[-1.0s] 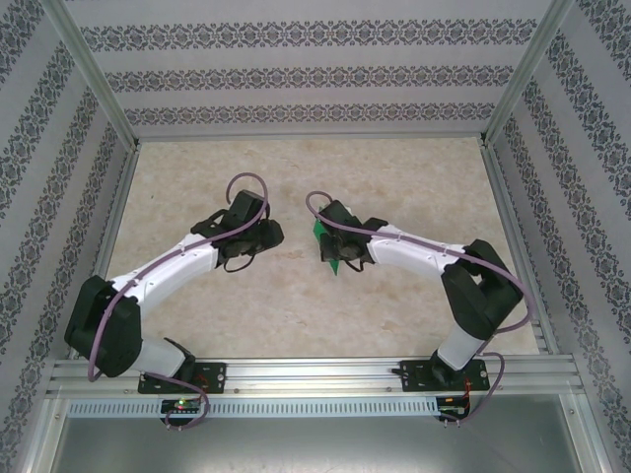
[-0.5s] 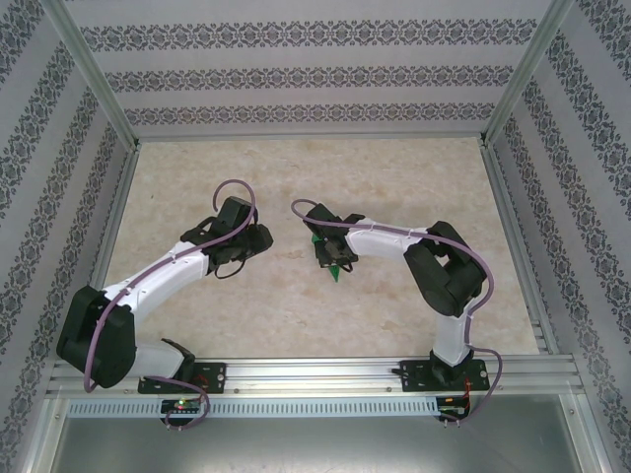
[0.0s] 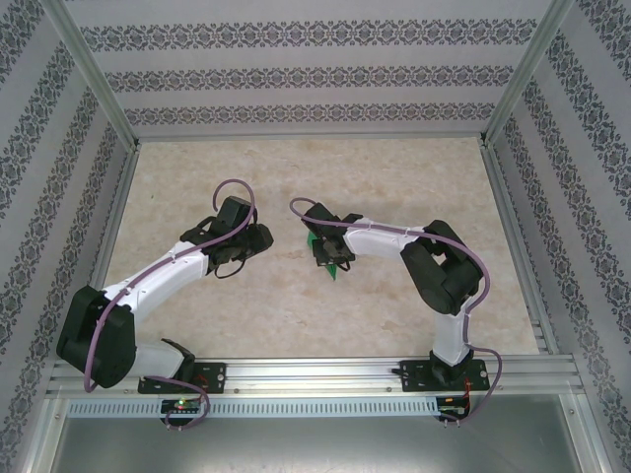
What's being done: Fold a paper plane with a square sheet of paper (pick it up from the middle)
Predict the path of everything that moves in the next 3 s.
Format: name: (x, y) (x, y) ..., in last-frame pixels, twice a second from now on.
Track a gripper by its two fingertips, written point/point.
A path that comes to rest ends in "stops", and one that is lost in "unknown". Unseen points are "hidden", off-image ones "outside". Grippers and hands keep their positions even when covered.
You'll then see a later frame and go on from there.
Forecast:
robot's left gripper: (256, 245)/(267, 239) (255, 243)/(266, 237) (212, 227)/(245, 214) (159, 232)/(195, 223) (174, 225)/(210, 221) (184, 219)/(219, 218) (183, 218)/(217, 217)
robot's right gripper: (326, 259)/(330, 258) (320, 248)/(331, 247) (369, 193)/(408, 196) (420, 210)/(455, 215) (420, 208)/(454, 211) stops

